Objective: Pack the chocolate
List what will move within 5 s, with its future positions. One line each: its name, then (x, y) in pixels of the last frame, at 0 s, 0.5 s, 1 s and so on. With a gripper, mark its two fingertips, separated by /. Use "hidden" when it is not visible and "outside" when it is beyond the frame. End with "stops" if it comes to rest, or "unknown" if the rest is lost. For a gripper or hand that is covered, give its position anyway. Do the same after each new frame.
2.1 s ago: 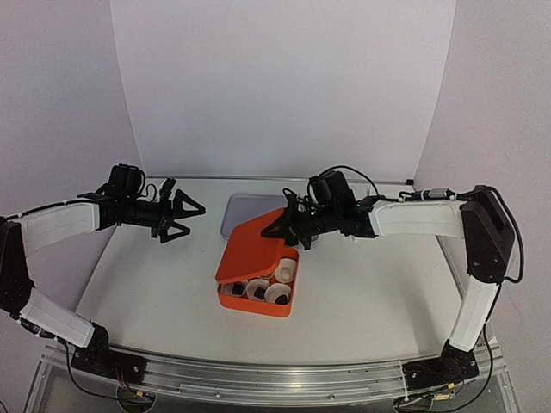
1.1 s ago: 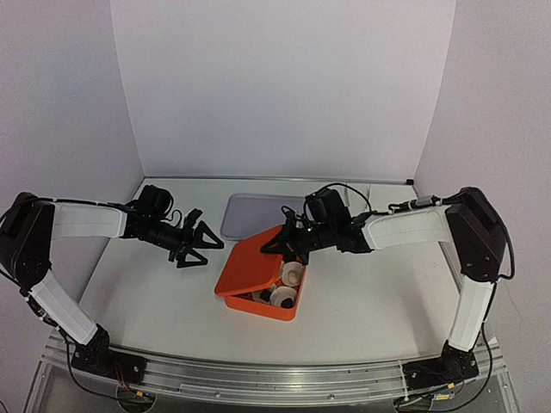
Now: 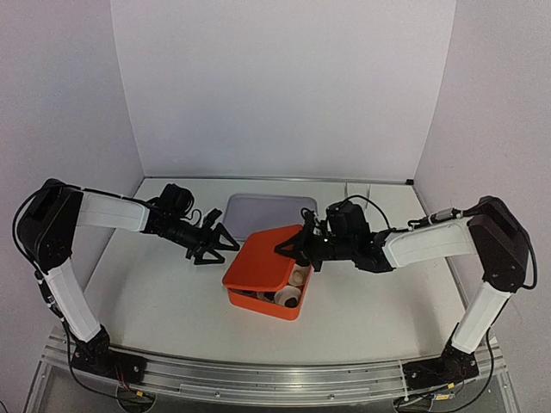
orange box lid: (263, 258) (266, 263) (271, 265) (280, 269) (295, 271) (300, 274) (300, 275) (300, 275) (291, 274) (279, 272) (270, 271)
orange box of chocolates: (271, 281) (276, 281) (280, 281) (286, 282) (299, 286) (304, 288) (307, 288) (307, 288) (298, 285) (284, 280) (274, 279)
robot's left gripper: (224, 260)/(238, 248) (231, 263)/(244, 252) (236, 268)/(249, 259) (242, 274)/(254, 266) (251, 273)/(264, 266) (263, 277)/(275, 271) (265, 281)/(277, 276) (265, 279)/(278, 274) (266, 271)/(281, 267) (251, 276)/(268, 272) (236, 266)/(261, 261)
robot's right gripper: (277, 249)/(278, 250) (279, 252)/(280, 254) (286, 255)/(287, 258) (294, 257)/(301, 265) (307, 259)/(322, 271) (313, 264)/(336, 280) (322, 263)/(349, 281) (327, 264)/(356, 283) (315, 265)/(344, 282) (293, 253)/(319, 268) (283, 251)/(309, 266)

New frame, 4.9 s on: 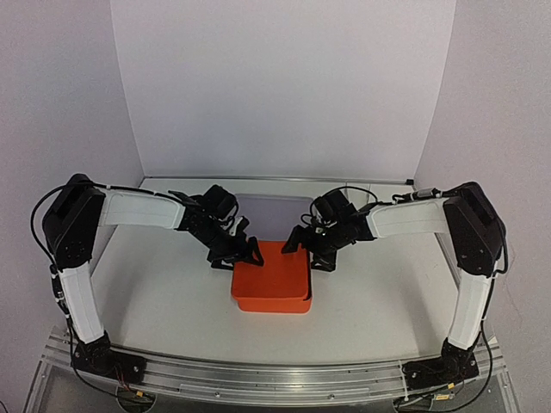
robot's left gripper: (238, 268)/(262, 263) (232, 262)/(258, 256) (235, 266)/(260, 260) (238, 268)/(263, 262) (239, 275)/(264, 271) (239, 279)/(263, 274) (240, 274)/(267, 269) (230, 268)/(261, 264) (238, 279)/(260, 274) (242, 285)/(259, 279) (239, 287)/(255, 280)
robot's right gripper: (284, 251)/(310, 266) (285, 251)/(312, 266) (284, 252)/(310, 267) (286, 254)/(310, 269) (288, 257)/(309, 270) (296, 263)/(308, 272) (294, 263)/(312, 276) (295, 269)/(318, 286) (295, 285)/(317, 299) (301, 287)/(314, 298) (301, 292)/(310, 299)

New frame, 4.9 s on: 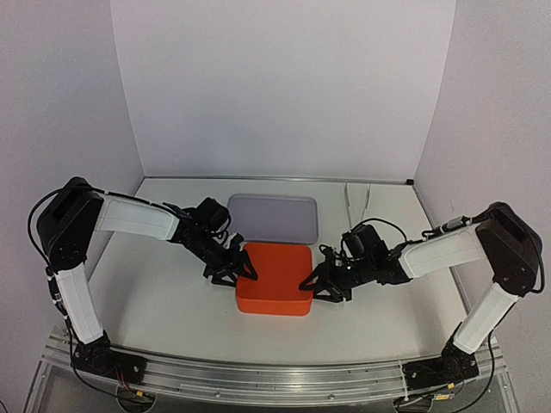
orange box lid: (275, 274) (266, 270) (272, 269) (279, 271) (281, 272) (279, 271) (275, 269) (274, 264) (286, 264) stops
orange box of chocolates: (275, 281) (266, 277) (272, 276) (279, 278) (281, 279) (279, 279) (275, 275) (274, 271) (286, 271) stops
robot's left gripper: (240, 287)/(256, 280) (233, 287)/(248, 279) (235, 286)/(248, 277) (244, 283)/(263, 274) (229, 282)/(259, 274) (237, 290)/(260, 282) (238, 295)/(258, 286) (236, 292)/(255, 283) (248, 290)/(264, 282) stops
robot's right gripper: (301, 291)/(311, 298) (293, 291)/(302, 297) (295, 271)/(304, 277) (293, 282)/(316, 290) (303, 296)/(334, 305) (301, 298)/(318, 307) (298, 298)/(305, 305) (290, 296)/(294, 303) (304, 304)/(305, 305) (307, 266)/(307, 266) (328, 318)/(328, 318)

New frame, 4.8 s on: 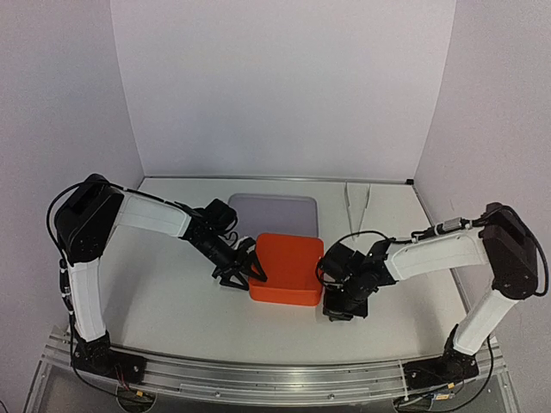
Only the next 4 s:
orange box lid: (287, 265) (287, 265) (287, 264) (286, 264) (286, 264) (282, 265) (270, 266) stops
orange box of chocolates: (287, 272) (287, 272) (287, 271) (286, 271) (286, 271) (282, 271) (270, 272) stops
robot's left gripper: (248, 290)/(264, 282) (249, 289)/(264, 281) (249, 289)/(264, 281) (248, 287)/(264, 280) (216, 255)/(245, 247) (223, 248)/(248, 236) (235, 257)/(251, 249) (234, 257)/(250, 249) (181, 213)/(212, 199)
robot's right gripper: (329, 316)/(329, 316) (316, 269)/(317, 269) (322, 295)/(322, 295) (315, 270)/(316, 270) (326, 237)/(354, 245) (302, 247)/(326, 253) (289, 246)/(305, 253) (286, 245)/(302, 252) (325, 214)/(355, 223)

